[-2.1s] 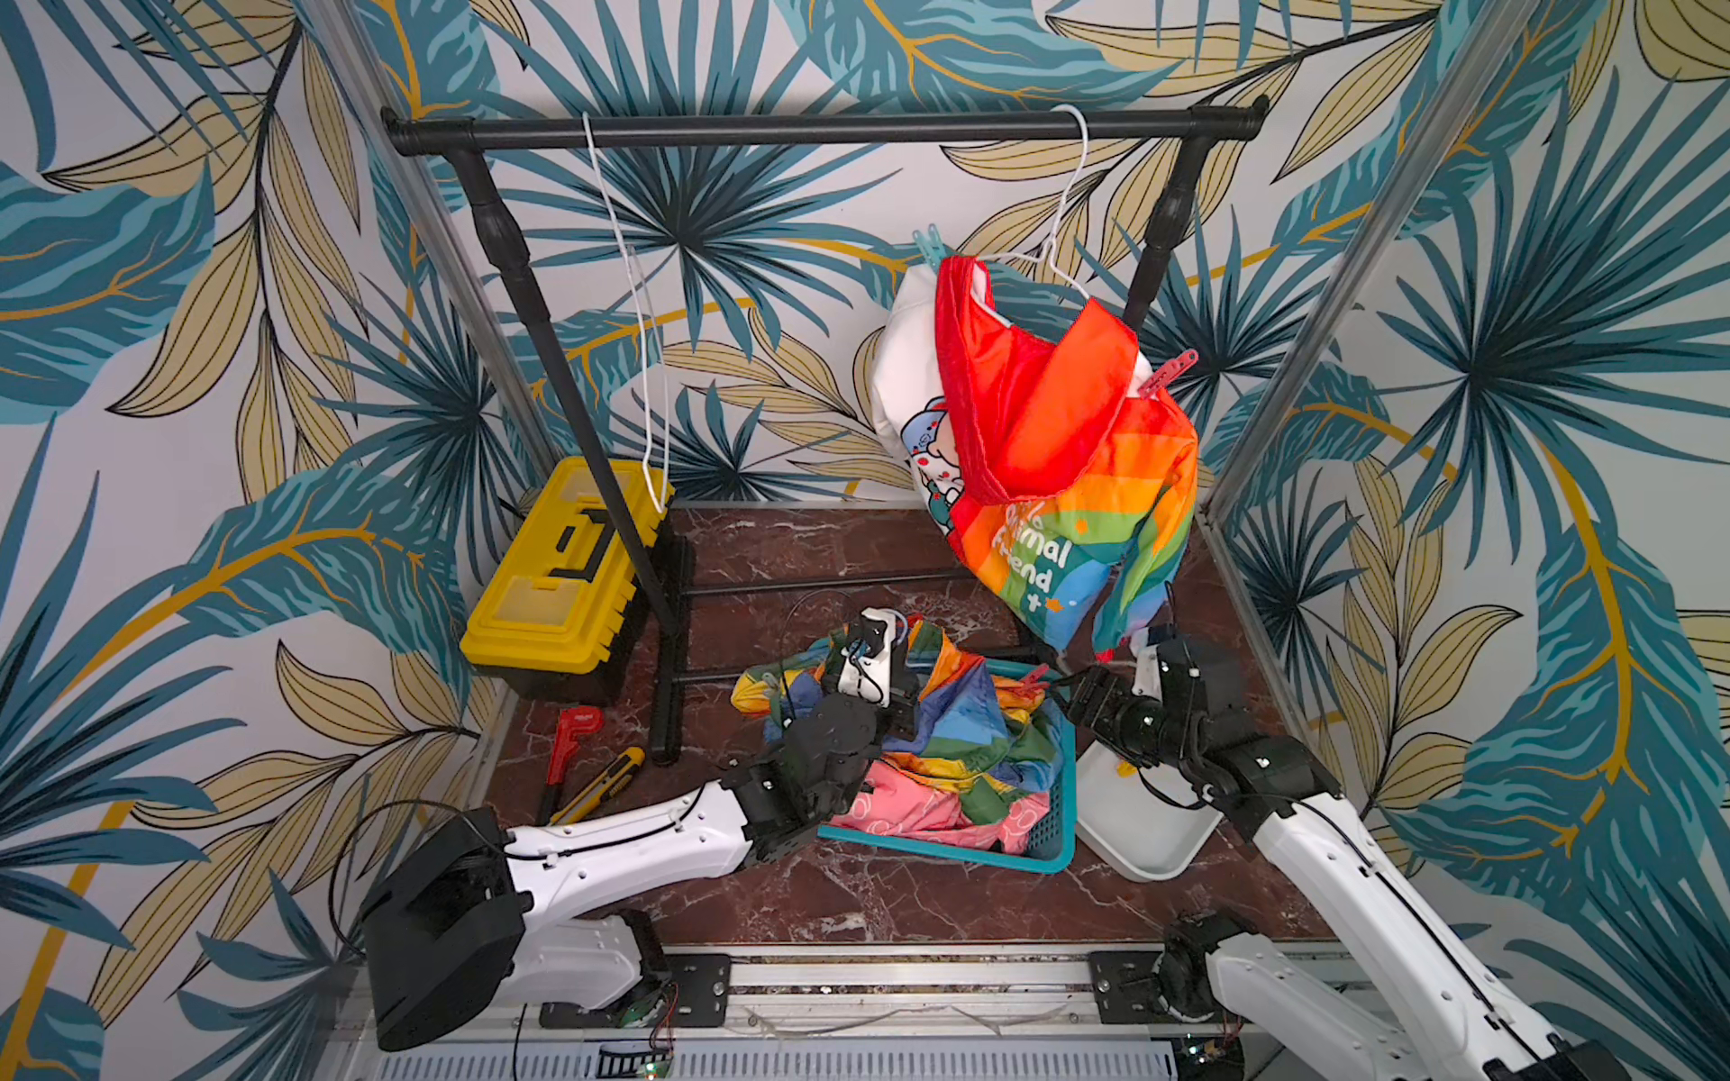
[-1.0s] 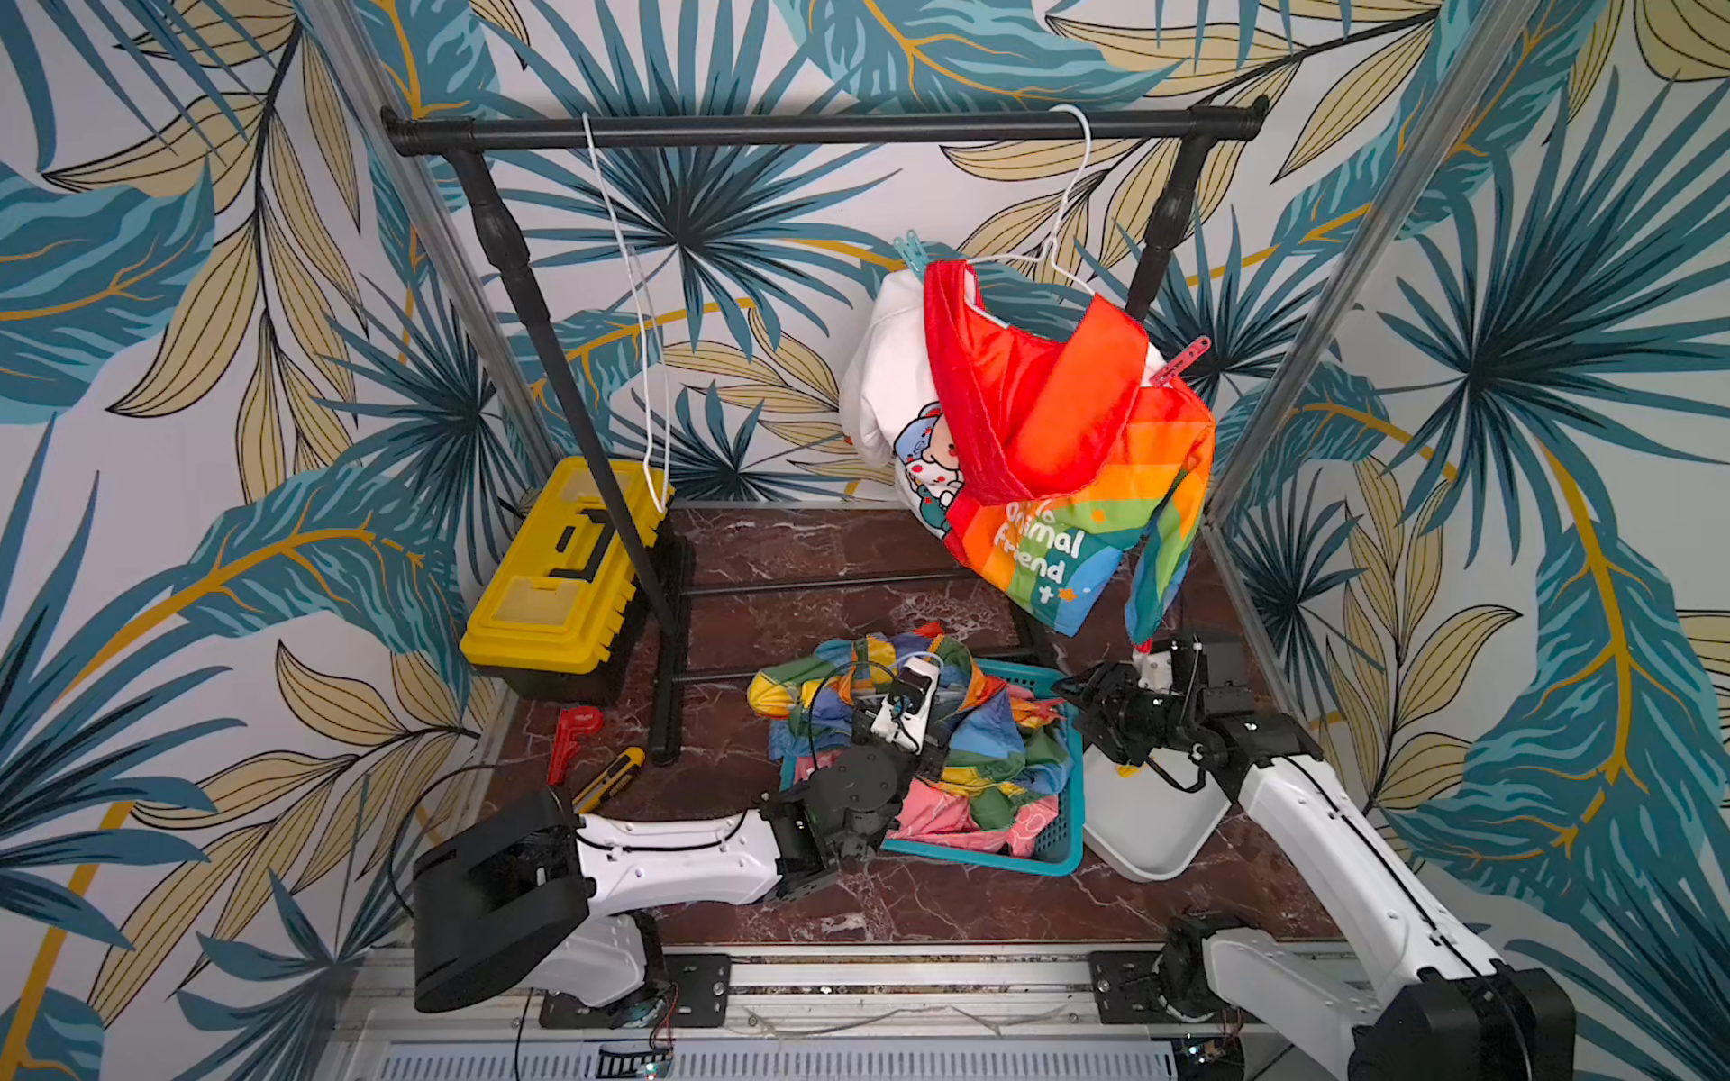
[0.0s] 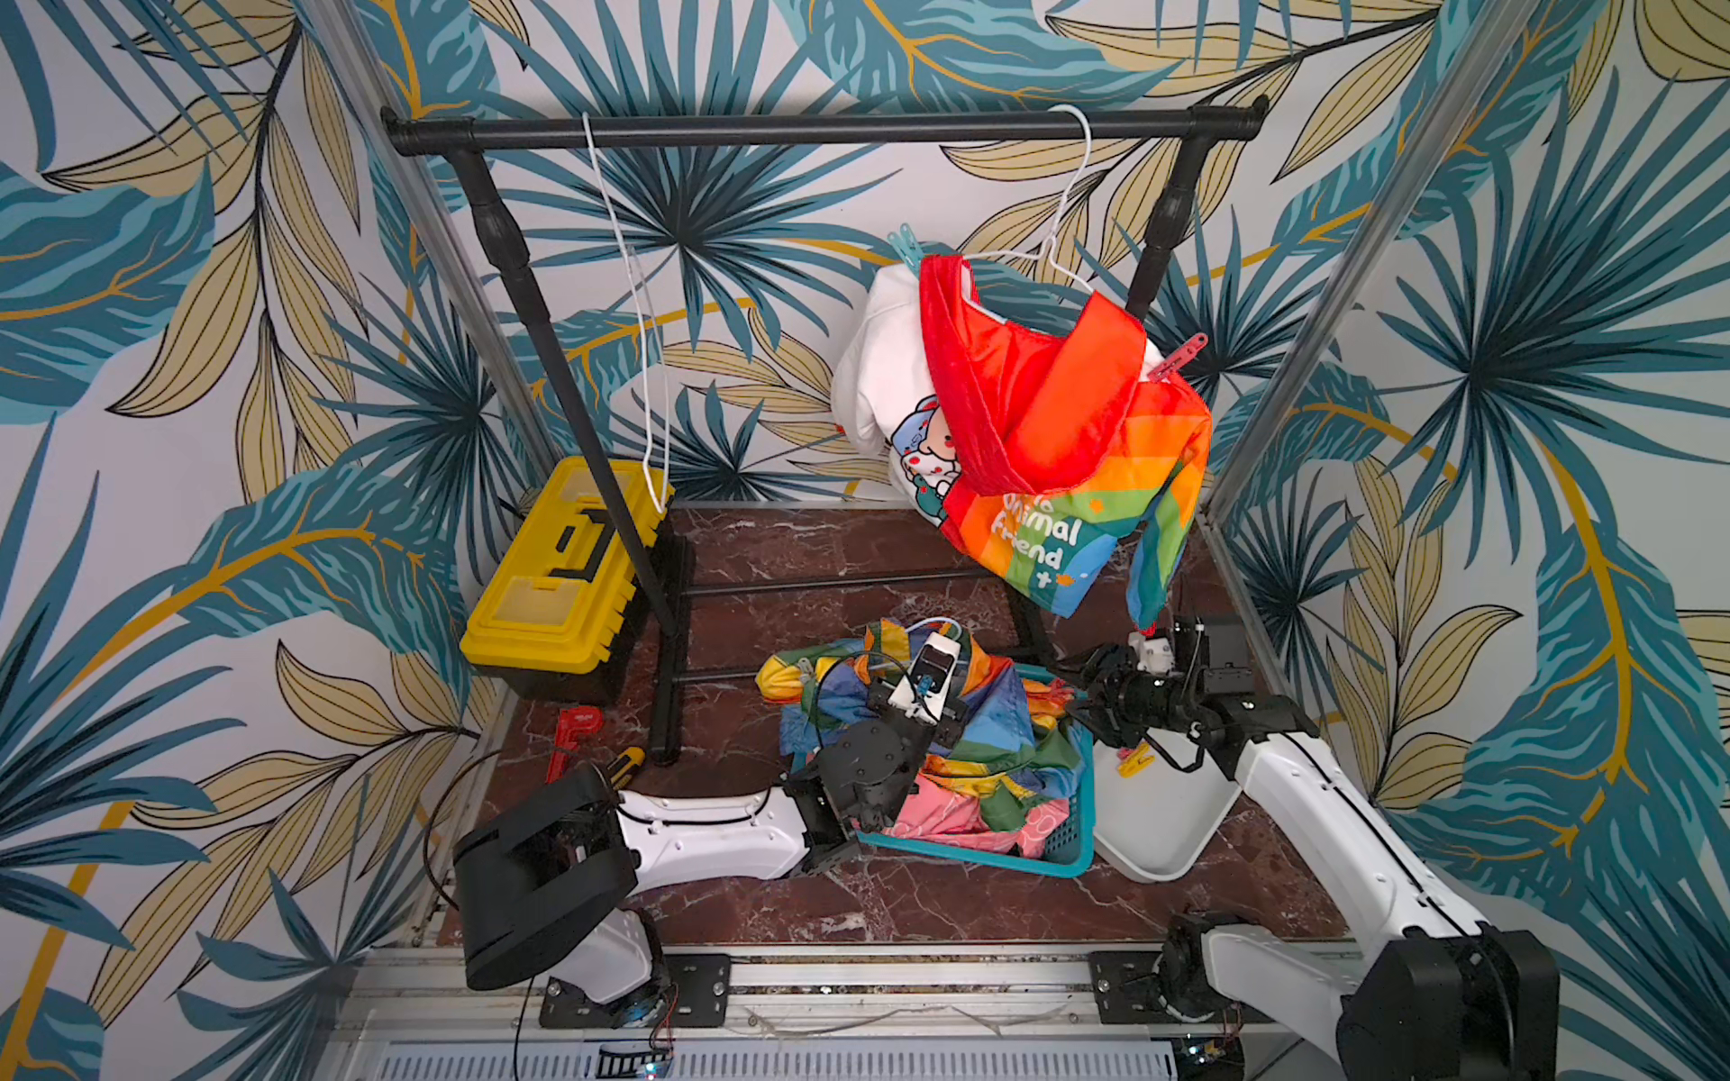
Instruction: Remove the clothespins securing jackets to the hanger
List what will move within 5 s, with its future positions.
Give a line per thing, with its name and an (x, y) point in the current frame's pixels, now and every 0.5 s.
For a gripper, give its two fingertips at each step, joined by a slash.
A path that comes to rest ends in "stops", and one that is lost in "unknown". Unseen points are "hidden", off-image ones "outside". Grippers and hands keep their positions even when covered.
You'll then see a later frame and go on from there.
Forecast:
red clothespin: (1049, 703) (1049, 705) (1054, 705) (1054, 705) (1054, 705) (1056, 705) (1081, 703) (1147, 743) (1144, 781) stops
robot's left gripper: (950, 642)/(952, 643) (957, 685)/(959, 686) (958, 699)/(959, 700) (956, 699)/(958, 700) (957, 700)/(958, 701) (957, 701)/(958, 702) (954, 703)/(956, 704) (954, 702)/(955, 703) (953, 702)/(955, 703) (947, 691)/(954, 695) (911, 680)/(948, 702)
robot's right gripper: (1051, 668)/(1067, 703) (1049, 685)/(1062, 718) (1049, 703)/(1057, 729) (1061, 700)/(1066, 723) (1061, 704)/(1065, 721) (1063, 707)/(1065, 715) (1094, 705)/(1095, 710) (1164, 751)/(1165, 756) (1179, 734)/(1192, 779) (1065, 700)/(1096, 715) (971, 689)/(1014, 686)

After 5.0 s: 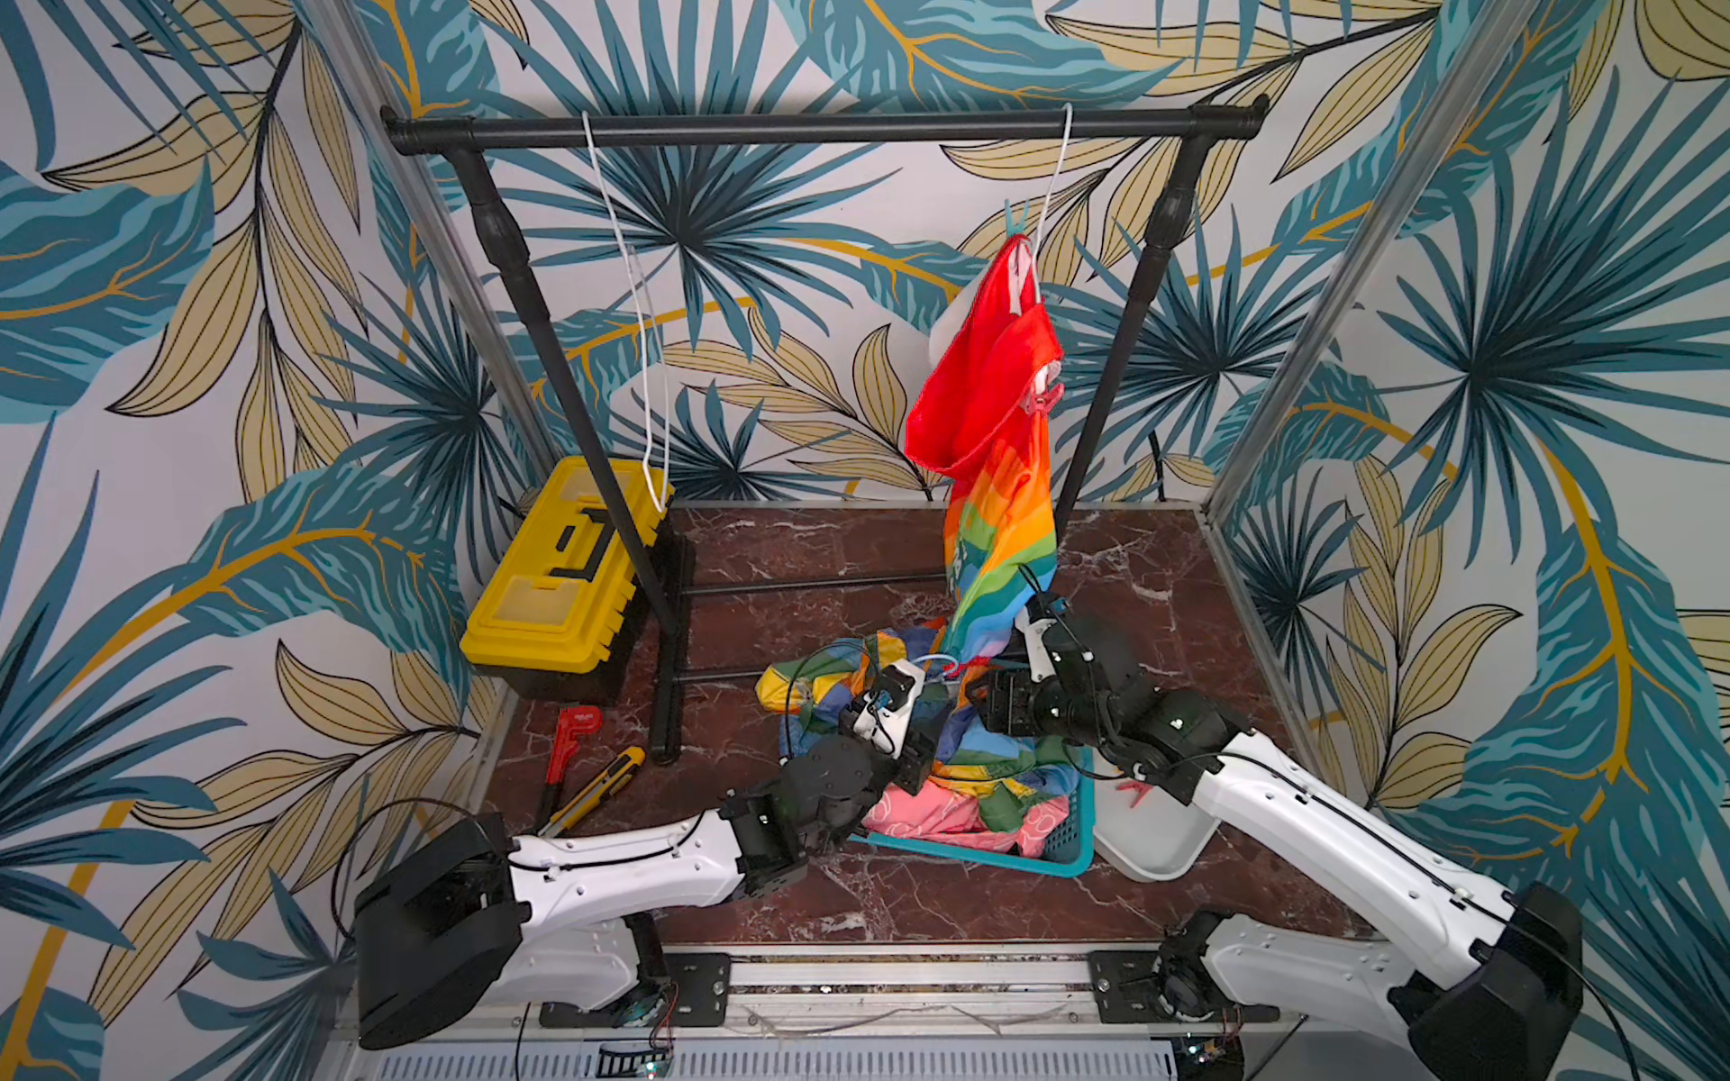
robot's left gripper: (911, 680)/(948, 702) (809, 666)/(857, 680) (743, 677)/(776, 661) (787, 691)/(802, 661) (802, 712)/(812, 681) (802, 709)/(809, 679) (804, 710)/(807, 693) (804, 709)/(805, 706) (800, 724)/(808, 693) (814, 725)/(821, 695) (819, 727)/(824, 707)
robot's right gripper: (971, 689)/(1014, 686) (981, 672)/(1024, 672) (979, 684)/(1022, 684) (986, 709)/(1025, 710) (986, 715)/(1024, 716) (985, 721)/(1023, 722) (984, 725)/(1023, 725) (983, 723)/(1025, 723) stops

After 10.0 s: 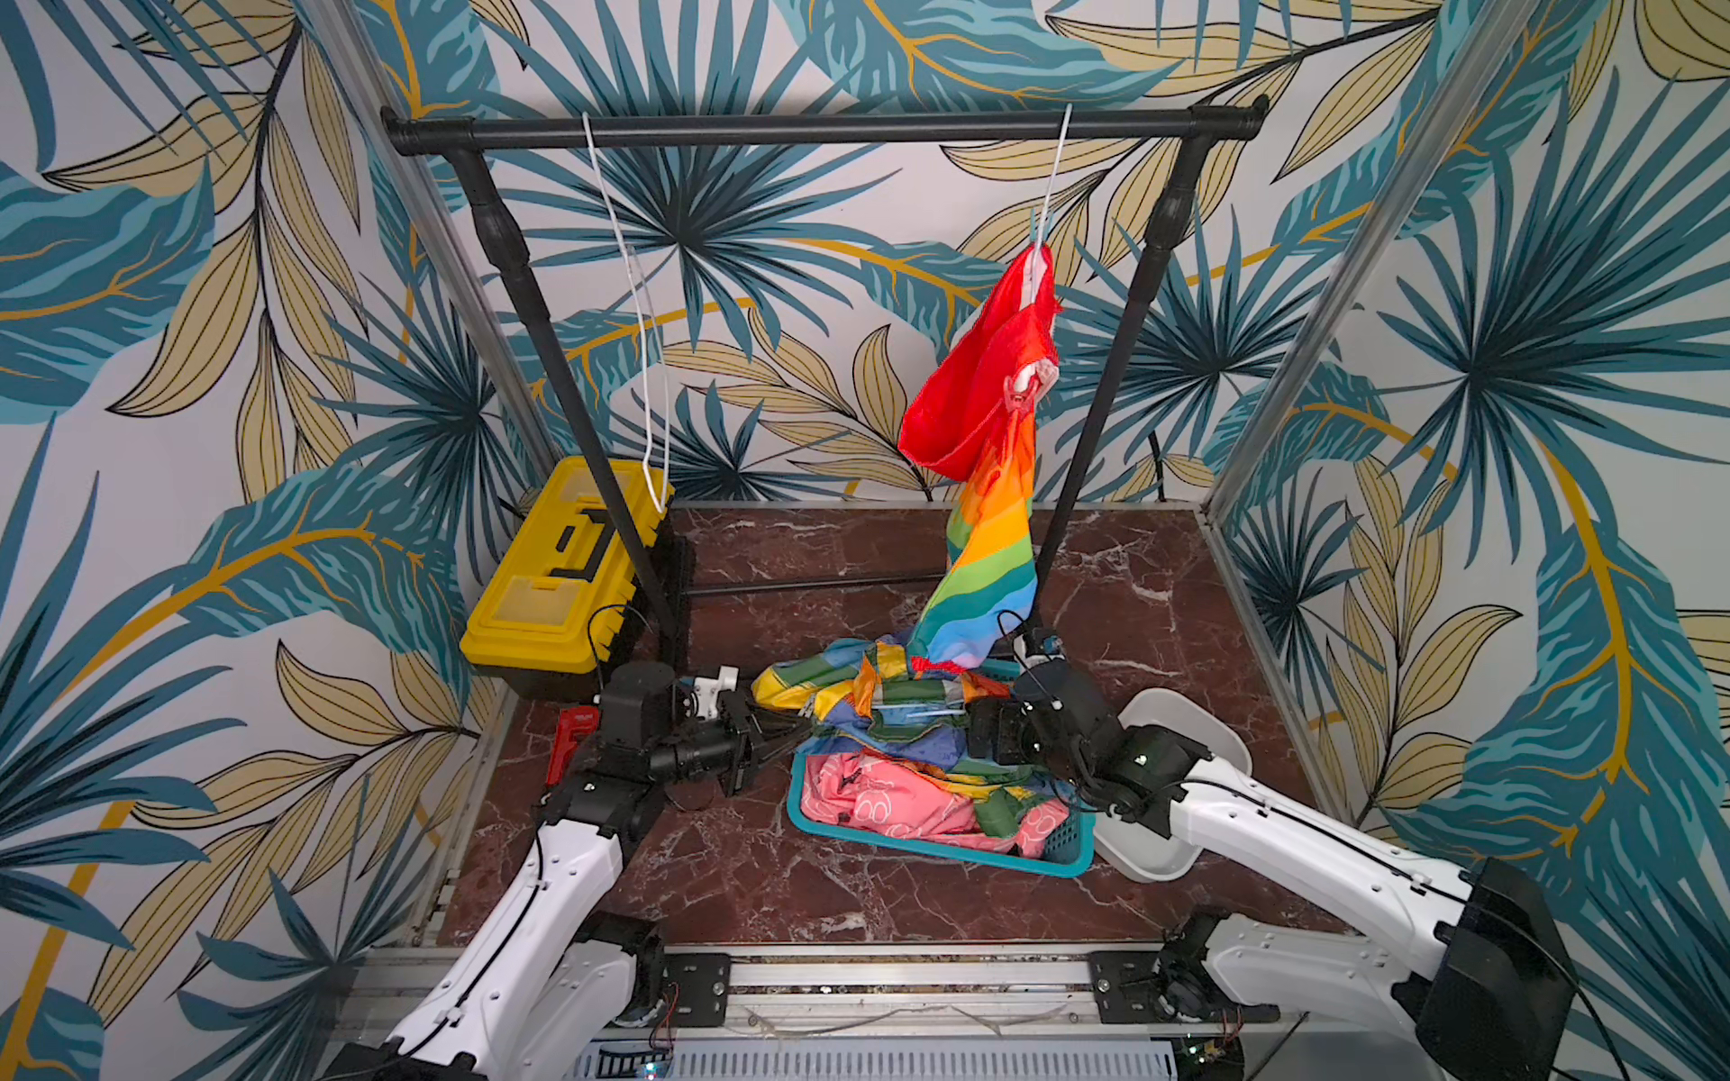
robot's left gripper: (807, 726)/(807, 723) (803, 730)/(803, 728) (813, 713)/(814, 712) (896, 733)/(897, 733) (1008, 742)/(1011, 744) (1023, 715)/(1026, 717) (1023, 699)/(1026, 701) (1027, 698)/(1030, 700) (1013, 687)/(1047, 711) (900, 670)/(970, 721) (829, 677)/(900, 720)
robot's right gripper: (966, 712)/(1032, 710) (969, 705)/(1034, 707) (976, 698)/(1040, 704) (1056, 689)/(1116, 704) (1038, 656)/(1084, 671) (1034, 665)/(1062, 680) (1029, 671)/(1045, 683) (1028, 665)/(1037, 673) (1032, 665)/(1035, 667) (1125, 662)/(1130, 666) (1156, 754)/(1179, 787)

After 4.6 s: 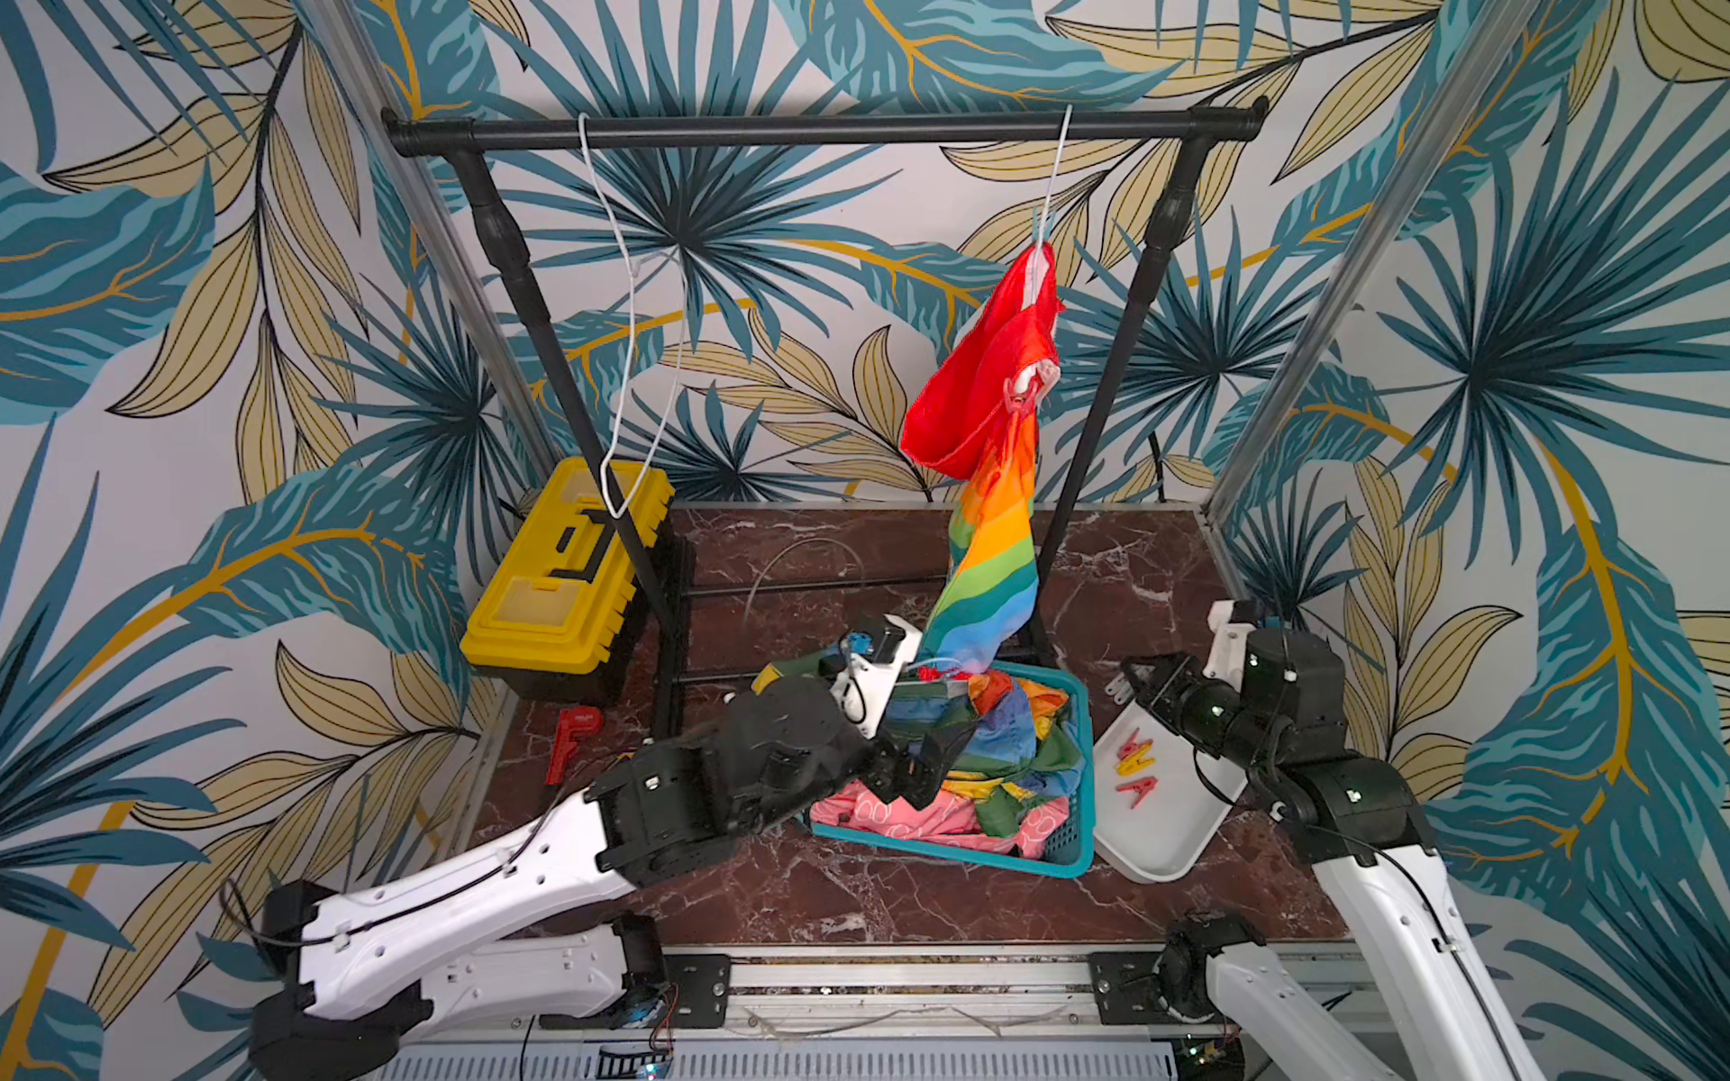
robot's left gripper: (900, 670)/(970, 721) (829, 677)/(900, 720) (782, 660)/(856, 679) (772, 675)/(845, 682) (768, 683)/(840, 689) (768, 683)/(840, 689) (770, 684)/(842, 691) (791, 685)/(865, 706) (813, 676)/(888, 701) (838, 679)/(840, 680) (815, 667)/(816, 667)
robot's right gripper: (1125, 661)/(1130, 666) (1156, 754)/(1179, 787) (1097, 677)/(1125, 686) (945, 704)/(979, 689) (930, 663)/(955, 653) (917, 663)/(937, 655) (927, 666)/(939, 661) (952, 657)/(954, 656) (956, 659)/(958, 658) (961, 656)/(963, 656) (984, 663)/(986, 662)

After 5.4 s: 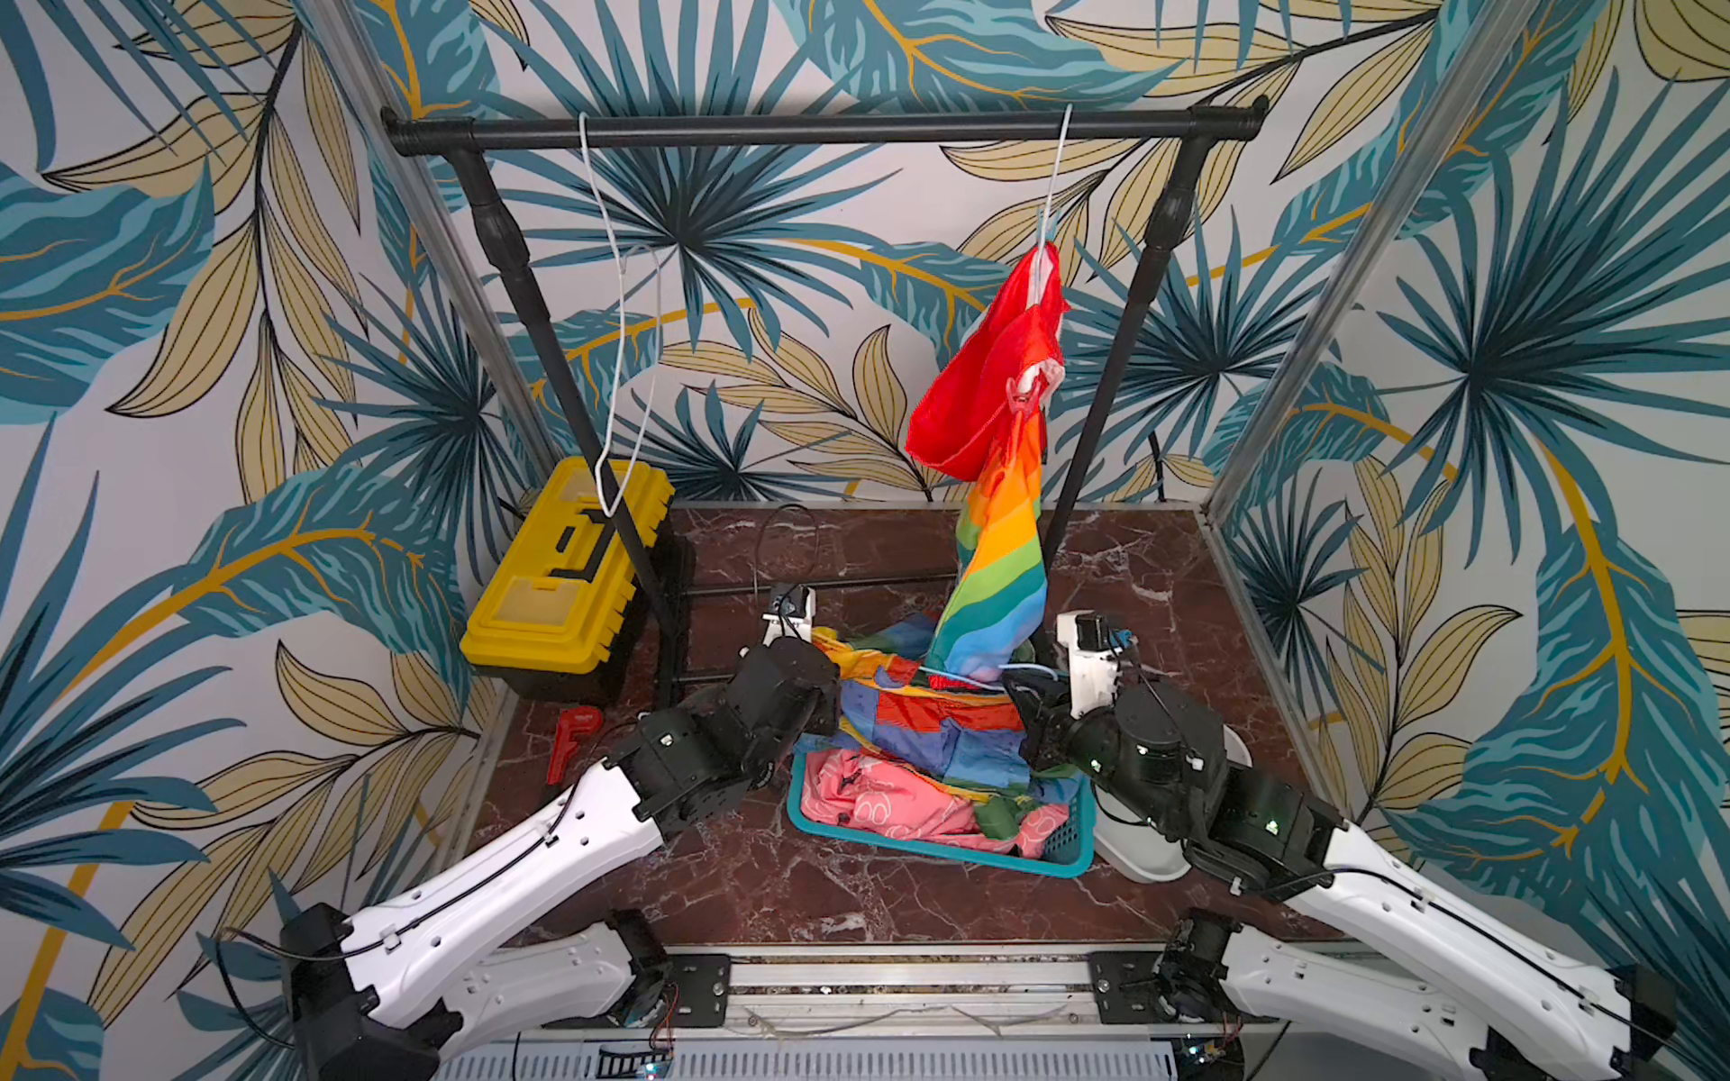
multicolour patchwork jacket: (925, 711) (927, 708) (936, 710) (948, 713) (951, 713) (953, 714) (962, 717) (970, 722) (970, 722) (980, 726) (990, 738)
white wire hanger: (938, 681) (950, 679) (950, 678) (949, 678) (949, 678) (953, 676) (963, 676) (979, 678) (993, 674) (998, 659) (984, 631)
teal plastic basket: (943, 768) (943, 768) (952, 771) (965, 775) (965, 776) (967, 777) (977, 783) (982, 790) stops
rainbow jacket with red hood: (992, 451) (994, 451) (998, 450) (1003, 449) (1005, 449) (1010, 449) (1016, 449) (1017, 451) (1023, 449) stops
robot's left gripper: (811, 656)/(812, 656) (817, 637)/(818, 637) (796, 642)/(832, 649) (807, 645)/(870, 665) (834, 640)/(889, 670) (855, 637)/(883, 651) (864, 632)/(864, 632) (857, 622)/(857, 622) (837, 627)/(837, 627) (874, 662)/(874, 663) (933, 712)/(939, 716)
robot's right gripper: (1010, 674)/(1012, 673) (1022, 689)/(1024, 688) (1016, 680)/(1018, 680) (1015, 678)/(1017, 677) (1010, 677)/(1012, 677) (1021, 682)/(1022, 681) (1023, 689)/(1025, 688) (1055, 698)/(1057, 698) (1079, 704)/(1081, 704) (1089, 680)/(1091, 680) (1060, 648)/(1062, 649)

